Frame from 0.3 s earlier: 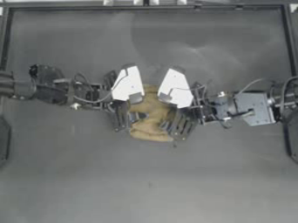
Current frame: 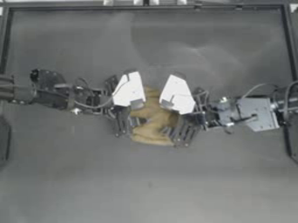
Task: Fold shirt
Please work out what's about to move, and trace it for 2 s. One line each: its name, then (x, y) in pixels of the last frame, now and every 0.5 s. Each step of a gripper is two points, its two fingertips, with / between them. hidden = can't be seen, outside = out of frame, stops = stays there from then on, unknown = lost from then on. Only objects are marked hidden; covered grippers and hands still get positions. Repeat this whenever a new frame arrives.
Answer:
tan folded shirt: (154, 117) (156, 131) (157, 134) stops
robot's left gripper: (142, 105)/(147, 133) (142, 121)/(146, 150) (144, 119)/(147, 148) (149, 105)/(152, 136) (148, 107)/(151, 135)
robot's right gripper: (161, 136)/(172, 111) (164, 150)/(173, 123) (162, 149)/(171, 120) (163, 146)/(171, 116) (166, 145)/(174, 114)

